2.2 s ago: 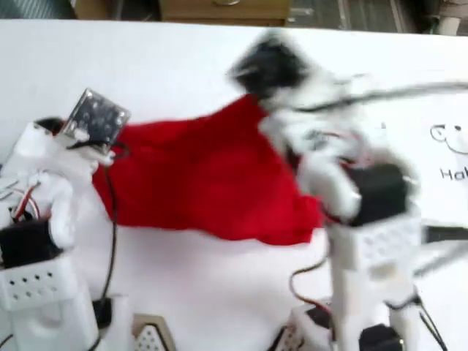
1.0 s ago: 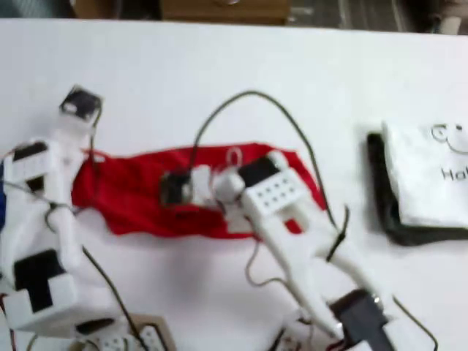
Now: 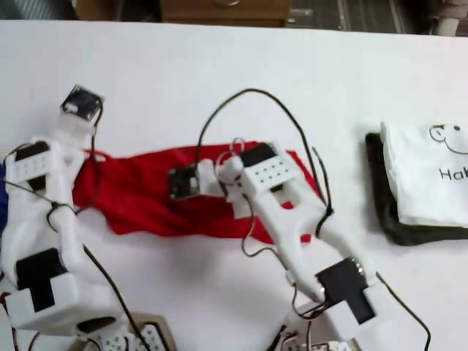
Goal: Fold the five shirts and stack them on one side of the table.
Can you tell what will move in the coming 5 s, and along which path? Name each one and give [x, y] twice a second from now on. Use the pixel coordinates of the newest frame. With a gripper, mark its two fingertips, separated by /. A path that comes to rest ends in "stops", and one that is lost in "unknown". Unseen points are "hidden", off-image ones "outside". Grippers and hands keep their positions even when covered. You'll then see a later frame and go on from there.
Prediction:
right gripper: [216, 200]/[216, 180] [221, 194]/[221, 173] [220, 189]/[220, 170] [220, 189]/[220, 170] [215, 192]/[214, 173] [209, 195]/[208, 177] [214, 194]/[214, 177] [215, 192]/[217, 183] [215, 191]/[217, 185] [215, 191]/[217, 185] [219, 180]/[221, 175]

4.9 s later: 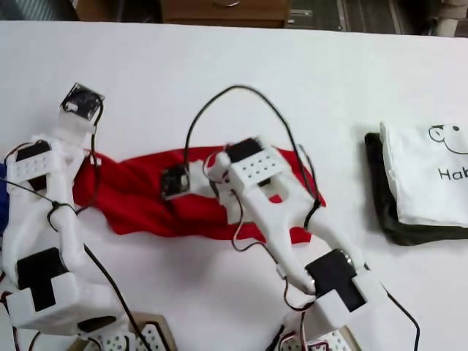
red shirt: [200, 192] [202, 186] [203, 156] [226, 139] [248, 122] [167, 181] [118, 223] [137, 225] [175, 217] [179, 219] [174, 221]
left gripper: [83, 154]/[87, 158] [90, 139]/[94, 143] [83, 98]/[87, 103] [54, 94]/[57, 101] [25, 91]/[28, 99] [7, 103]/[10, 112] [9, 104]/[13, 112] [53, 99]/[56, 107] [116, 98]/[119, 106] [85, 147]/[89, 152] [55, 163]/[59, 168]
right gripper: [215, 191]/[216, 185] [234, 139]/[238, 134] [287, 57]/[293, 50] [347, 31]/[371, 27] [408, 5]/[449, 5] [429, 1]/[467, 2] [399, 16]/[437, 10] [371, 48]/[409, 40] [362, 86]/[397, 84] [279, 139]/[305, 127] [241, 175]/[263, 162]

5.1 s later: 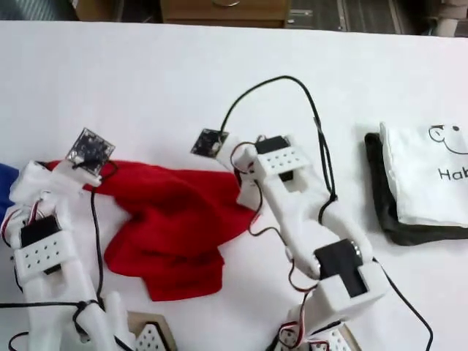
red shirt: [173, 222] [172, 221] [177, 196] [170, 210] [167, 222] stops
left gripper: [50, 165]/[54, 169] [50, 165]/[54, 169] [79, 148]/[83, 153] [71, 142]/[75, 146] [66, 146]/[70, 149] stops
right gripper: [237, 181]/[257, 168] [237, 176]/[244, 173] [253, 119]/[259, 115] [240, 172]/[248, 166] [234, 218]/[244, 202] [230, 202]/[245, 188] [207, 206]/[221, 191] [210, 226]/[219, 207] [216, 230]/[223, 209] [219, 227]/[236, 208] [199, 233]/[215, 216]

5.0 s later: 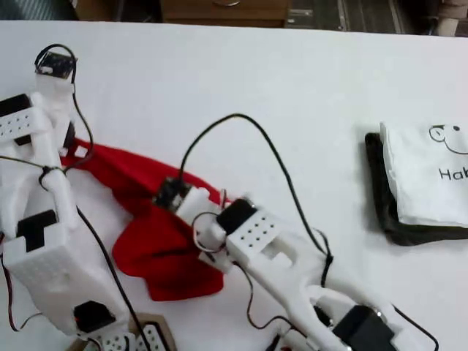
red shirt: [167, 222] [168, 221] [172, 212] [170, 222] stops
left gripper: [66, 143]/[70, 146] [66, 143]/[70, 146] [67, 143]/[72, 146] [81, 151]/[86, 154] [81, 151]/[86, 154] [81, 151]/[86, 154] [81, 151]/[86, 154] [81, 151]/[86, 154] [79, 153]/[83, 156] [77, 154]/[81, 157] [75, 156]/[80, 159]
right gripper: [199, 233]/[215, 216] [208, 219]/[217, 210] [241, 167]/[252, 158] [192, 235]/[196, 217] [214, 221]/[221, 203] [212, 215]/[221, 199] [211, 209]/[221, 194] [209, 203]/[222, 189] [215, 206]/[225, 191] [221, 210]/[229, 194] [228, 211]/[234, 195]

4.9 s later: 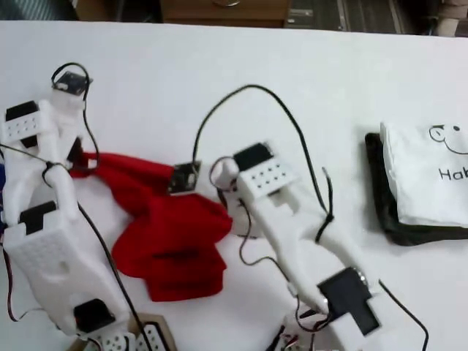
red shirt: [170, 222] [170, 222] [170, 222] [170, 222] [170, 220] [170, 218] [170, 218] [170, 218] [170, 216] [173, 212] [192, 181]
left gripper: [75, 156]/[80, 159] [75, 156]/[80, 159] [75, 156]/[80, 159] [75, 156]/[80, 159] [75, 155]/[80, 158] [75, 154]/[80, 157] [75, 154]/[80, 156] [75, 154]/[80, 156] [75, 153]/[80, 156] [75, 153]/[80, 156] [105, 126]/[109, 129]
right gripper: [226, 212]/[232, 195] [235, 207]/[244, 193] [235, 203]/[244, 189] [230, 205]/[237, 192] [225, 199]/[233, 188] [217, 192]/[224, 183] [205, 189]/[213, 180] [205, 184]/[211, 180] [203, 175]/[209, 171] [212, 154]/[218, 149] [282, 90]/[287, 86]

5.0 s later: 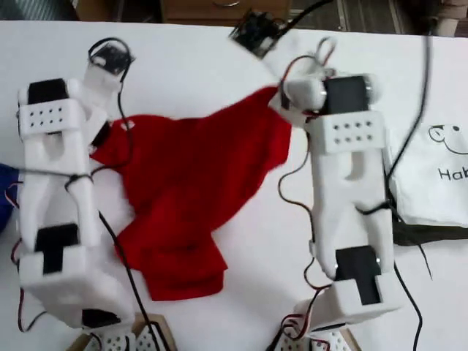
red shirt: [192, 181] [252, 132] [263, 142] [274, 150] [260, 135] [263, 145] [224, 149] [207, 140] [202, 137] [205, 151] [207, 165]
left gripper: [105, 126]/[109, 129] [53, 94]/[56, 101] [42, 105]/[44, 114] [32, 114]/[34, 124] [37, 103]/[39, 113] [15, 117]/[20, 129] [41, 86]/[45, 95] [64, 77]/[68, 84] [82, 88]/[86, 93] [93, 117]/[98, 121] [104, 145]/[109, 149]
right gripper: [282, 90]/[287, 86] [351, 26]/[362, 20] [402, 31]/[421, 20] [433, 33]/[461, 18] [406, 9]/[430, 0] [404, 45]/[424, 23] [349, 20]/[365, 8] [316, 25]/[328, 17] [301, 53]/[310, 46] [300, 98]/[309, 91] [298, 143]/[308, 135]

